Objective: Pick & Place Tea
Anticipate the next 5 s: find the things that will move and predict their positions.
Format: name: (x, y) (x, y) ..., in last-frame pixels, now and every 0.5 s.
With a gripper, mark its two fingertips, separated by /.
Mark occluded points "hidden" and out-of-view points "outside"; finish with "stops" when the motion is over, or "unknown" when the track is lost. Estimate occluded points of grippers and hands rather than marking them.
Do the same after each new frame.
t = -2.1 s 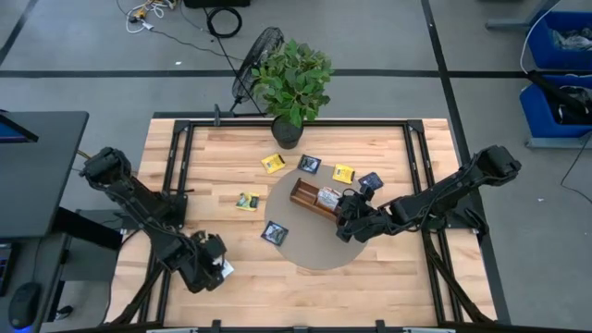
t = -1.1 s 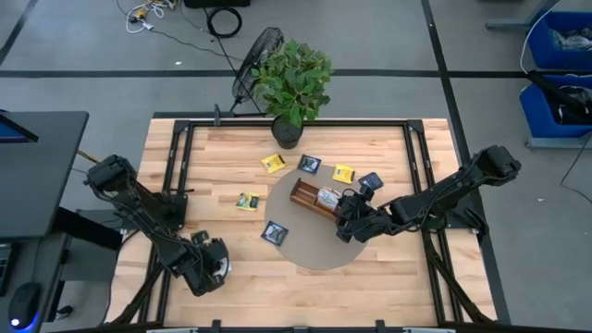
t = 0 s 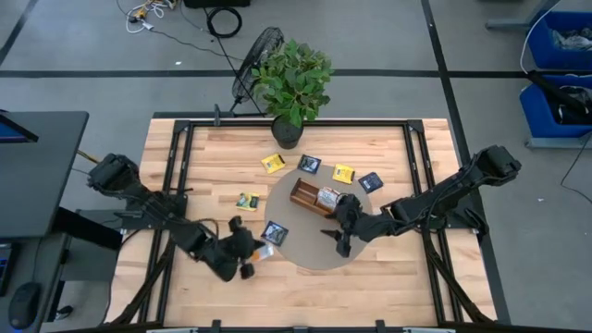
white tea packet: (262, 253) (279, 229) (286, 222) (292, 215) (301, 211) (310, 208) (323, 204) (333, 198) stops
robot's left gripper: (265, 243)/(265, 244) (281, 221)/(281, 221) (290, 204)/(290, 204) (295, 204)/(295, 204) (295, 205)/(295, 205) (295, 208)/(296, 210) (291, 205)/(294, 214) (289, 207)/(292, 216) (288, 207)/(292, 216) (288, 209)/(291, 218) (287, 222)/(289, 231)
robot's right gripper: (321, 231)/(324, 217) (312, 228)/(315, 215) (306, 219)/(309, 206) (303, 211)/(306, 199) (300, 211)/(302, 204) (308, 211)/(309, 211) (331, 205)/(331, 205) (336, 199)/(336, 199) (335, 202)/(335, 202) (332, 203)/(334, 200) (331, 208)/(336, 197)

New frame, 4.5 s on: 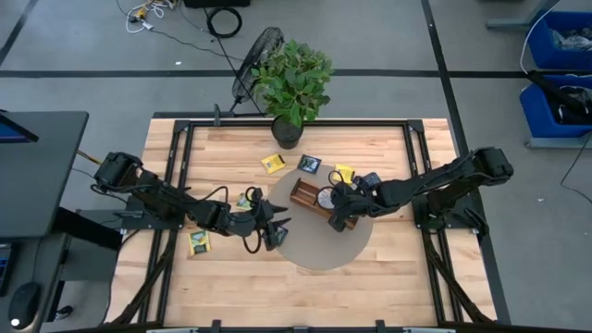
dark blue picture tea packet: (275, 233) (275, 233) (275, 233) (275, 233) (275, 233) (277, 231) (281, 238) (286, 252) stops
robot's left gripper: (288, 209)/(291, 218) (287, 222)/(289, 231) (279, 241)/(279, 251) (279, 237)/(279, 249) (280, 237)/(281, 249) (280, 240)/(281, 245) (283, 253)/(283, 253) (287, 262)/(287, 262) stops
robot's right gripper: (332, 203)/(334, 200) (331, 208)/(336, 197) (332, 219)/(337, 207) (334, 224)/(339, 212) (335, 224)/(341, 212) (335, 224)/(341, 212) (335, 224)/(341, 212) (324, 257)/(324, 243) (311, 264)/(310, 251) (302, 267)/(300, 254) (292, 260)/(290, 249)

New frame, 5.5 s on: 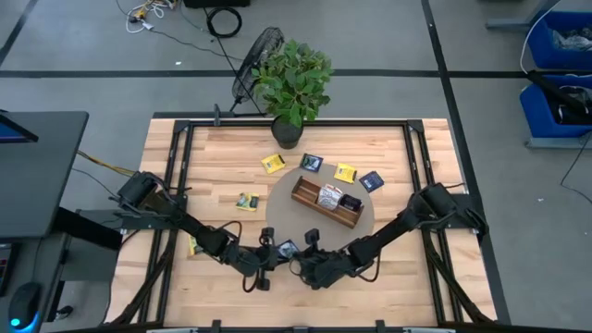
dark blue picture tea packet: (288, 251) (302, 254) hidden hidden hidden hidden hidden hidden (349, 205) stops
robot's left gripper: (289, 261)/(289, 262) (292, 251)/(291, 258) stops
robot's right gripper: (293, 255)/(293, 254) (308, 247)/(308, 247) (337, 226)/(337, 226) (352, 203)/(352, 203) (351, 208)/(351, 208) (352, 207)/(352, 207) (353, 201)/(355, 199) (352, 205)/(355, 198) (357, 207)/(361, 199) (375, 203)/(380, 196) (378, 195)/(385, 191)

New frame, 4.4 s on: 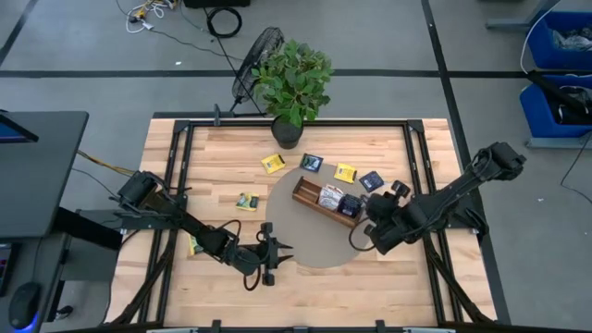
robot's right gripper: (370, 206)/(375, 198) (377, 199)/(384, 194) (378, 184)/(386, 181) (379, 179)/(386, 177) (378, 182)/(385, 180) (380, 183)/(386, 182) (384, 180)/(384, 180) (382, 173)/(383, 173) (384, 169)/(384, 169) (378, 168)/(378, 168) (369, 181)/(369, 181)

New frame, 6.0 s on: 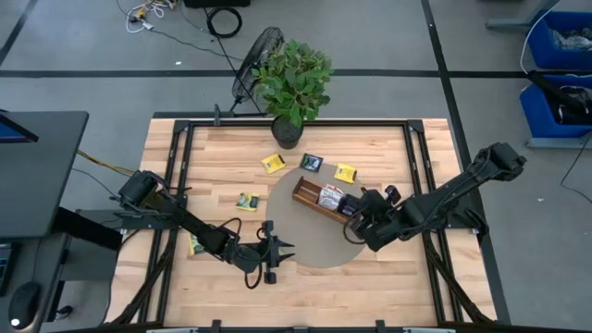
robot's left gripper: (294, 246)/(295, 254) (294, 246)/(295, 254) (294, 246)/(294, 254) (294, 246)/(294, 253) (309, 235)/(308, 242) (299, 205)/(299, 213) (274, 182)/(275, 189) (262, 194)/(263, 200) (256, 205)/(257, 212) (254, 201)/(257, 215) (254, 206)/(255, 214)
robot's right gripper: (359, 204)/(359, 204) (358, 208)/(358, 208) (358, 210)/(358, 210) (356, 203)/(362, 197) (351, 193)/(358, 185) (342, 191)/(345, 185) (351, 194)/(352, 189) (352, 179)/(354, 174) stops

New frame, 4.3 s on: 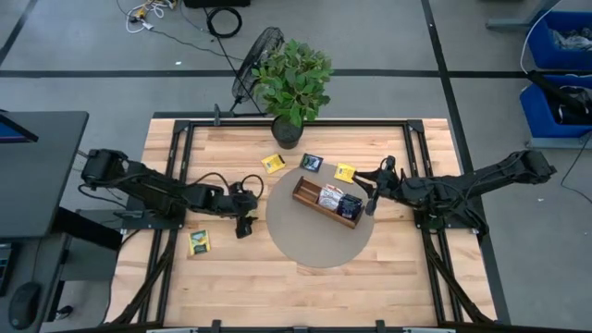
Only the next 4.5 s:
yellow-green tea packet: (247, 201) (247, 201) (250, 201) (256, 203) (263, 209) (268, 216) (273, 219) stops
robot's left gripper: (255, 206)/(257, 218) (253, 204)/(256, 215) (254, 210)/(255, 210) (257, 211)/(257, 211) (262, 213)/(262, 213) (268, 217)/(268, 217) (272, 219)/(272, 219) stops
robot's right gripper: (352, 178)/(354, 173) (352, 177)/(354, 173) (352, 176)/(354, 172) (352, 176)/(354, 172) (342, 187)/(344, 182) (318, 207)/(319, 193) (301, 225)/(299, 209) (293, 228)/(290, 212) (283, 228)/(281, 212) (282, 218)/(282, 210)

